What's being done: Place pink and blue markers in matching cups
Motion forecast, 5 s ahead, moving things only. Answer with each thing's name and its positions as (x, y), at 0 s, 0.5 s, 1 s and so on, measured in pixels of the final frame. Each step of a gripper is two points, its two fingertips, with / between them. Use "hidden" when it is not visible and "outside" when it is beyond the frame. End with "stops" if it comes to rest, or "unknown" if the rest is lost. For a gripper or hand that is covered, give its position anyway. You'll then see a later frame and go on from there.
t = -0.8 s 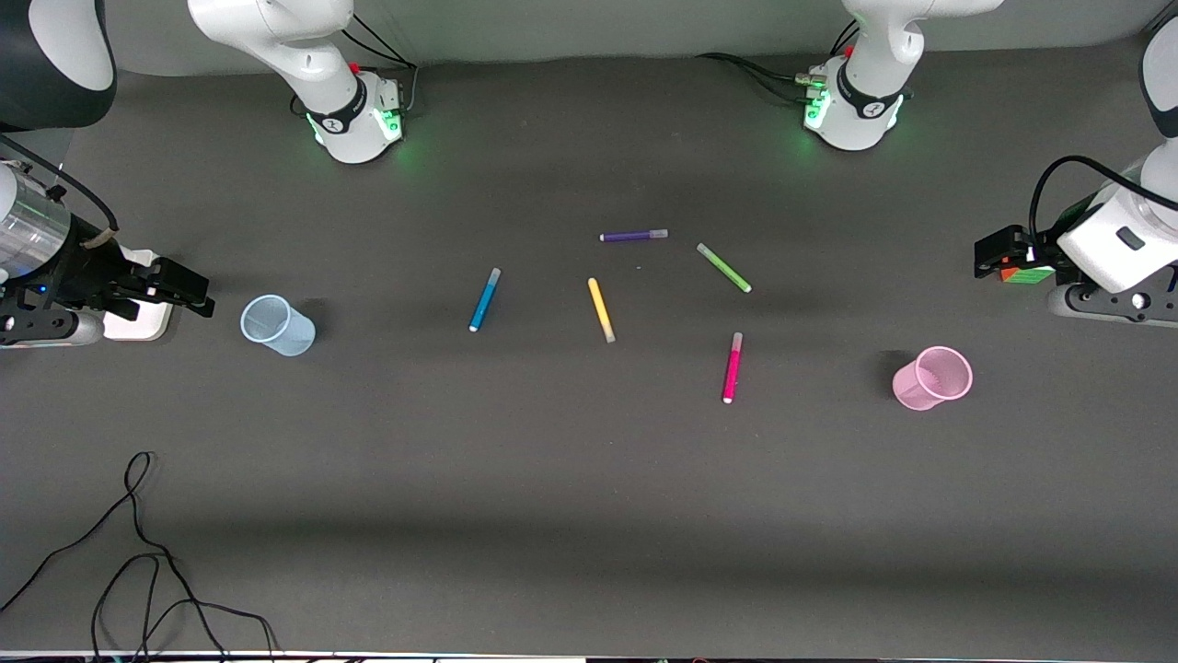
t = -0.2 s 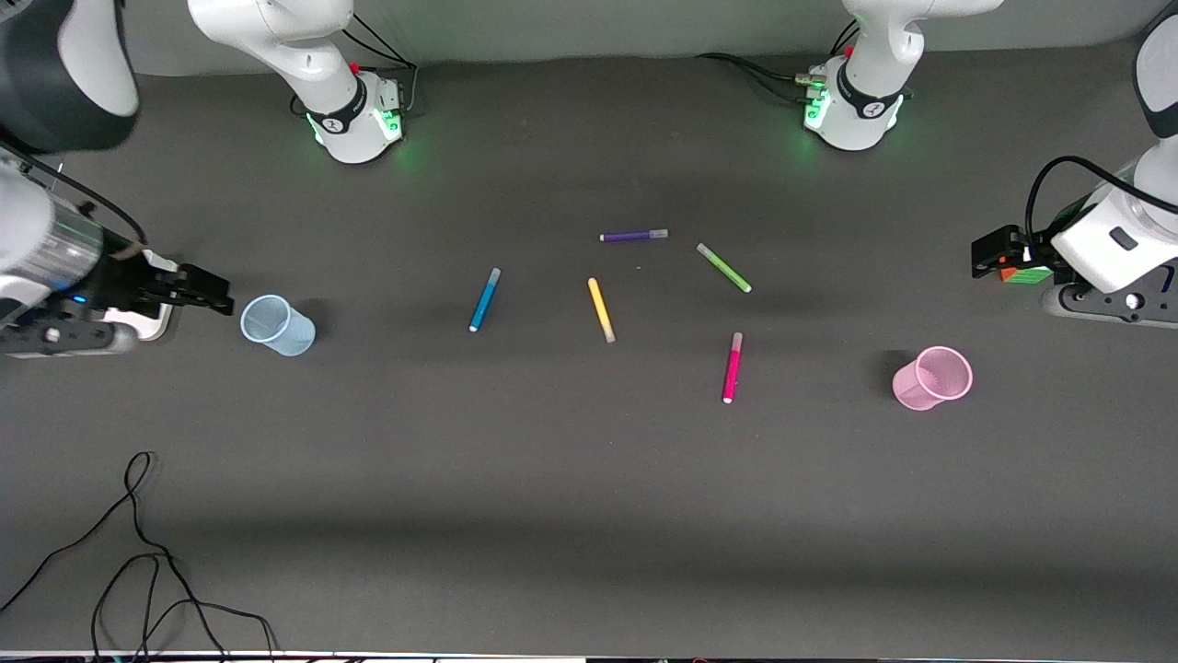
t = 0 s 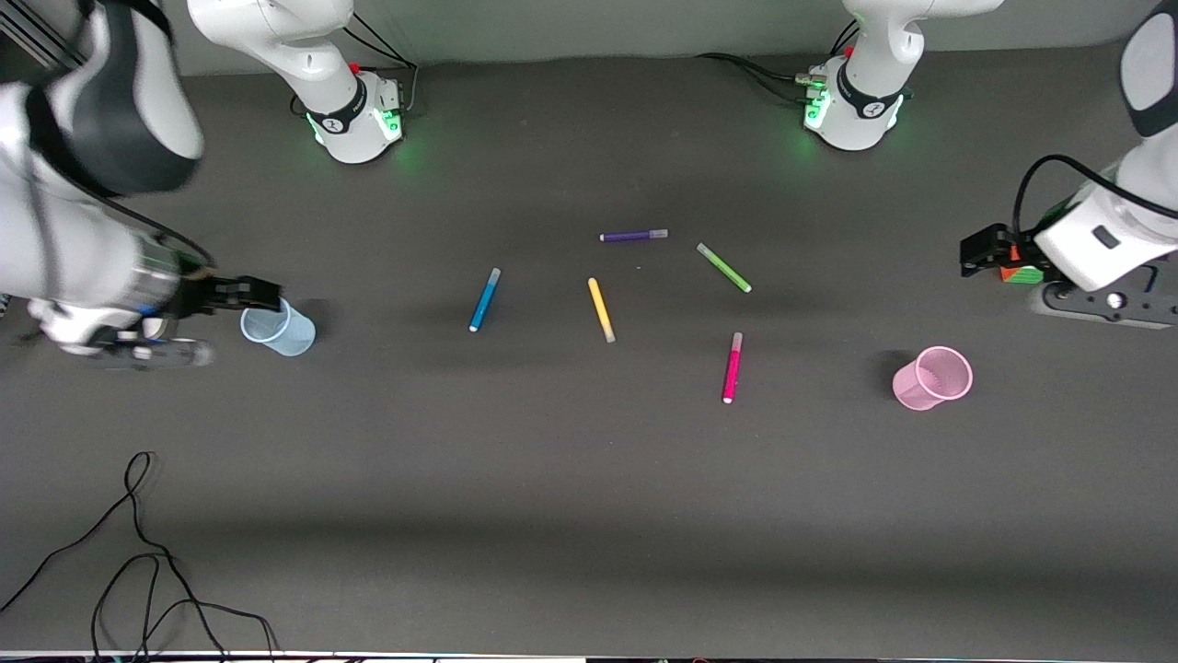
blue marker: (484, 300) (484, 300) (484, 300) (484, 300) (484, 300) (484, 300) (482, 301) (480, 302) (443, 307) (356, 319) (269, 330)
pink marker: (733, 367) (733, 367) (733, 367) (733, 367) (733, 367) (733, 367) (732, 367) (730, 367) (764, 360) (851, 343) (938, 327)
robot's left gripper: (967, 270)/(1042, 279) (875, 256)/(946, 277) (757, 269)/(818, 295) (735, 302)/(788, 325) (718, 331)/(765, 351) (714, 343)/(757, 361) (720, 347)/(747, 357) (727, 350)/(736, 353) (737, 351)/(746, 354) (805, 350)/(816, 352) (944, 310)/(956, 311)
robot's right gripper: (217, 307)/(279, 305) (374, 288)/(428, 289) (422, 304)/(468, 313) (444, 306)/(488, 316) (457, 311)/(497, 321) (465, 314)/(488, 319) (467, 314)/(483, 318) (471, 317)/(479, 319) (440, 323)/(448, 325) (329, 333)/(339, 335) (241, 345)/(253, 346)

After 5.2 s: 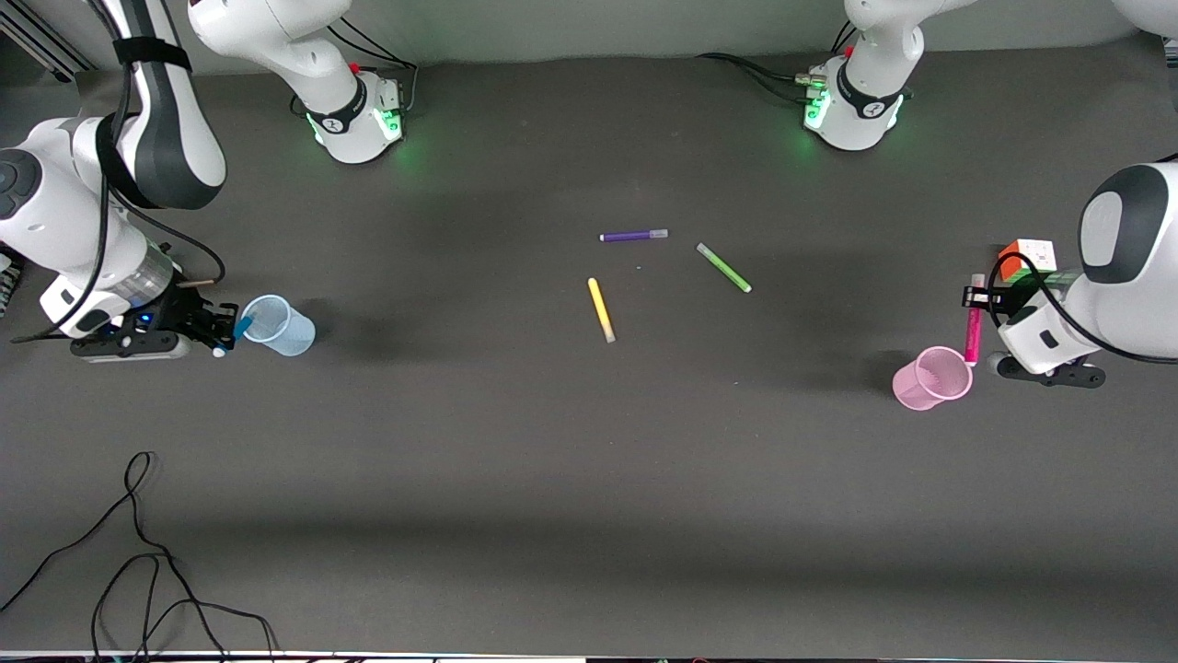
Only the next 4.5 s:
blue marker: (234, 335) (247, 331) (260, 328) stops
pink marker: (974, 320) (962, 331) (951, 341) (946, 352) (941, 363) stops
robot's left gripper: (969, 299)/(980, 300) (962, 304)/(973, 305) (948, 320)/(959, 321) (937, 325)/(967, 329) (957, 335)/(1017, 334) (983, 320)/(1052, 321) (1008, 287)/(1081, 286) (983, 274)/(1059, 277) stops
robot's right gripper: (221, 346)/(232, 345) (242, 337)/(252, 336) (246, 335)/(256, 334) (226, 333)/(268, 330) (196, 341)/(252, 336) (142, 316)/(208, 305) (111, 242)/(185, 231) (113, 242)/(184, 234) (137, 267)/(207, 258) (142, 272)/(211, 263)

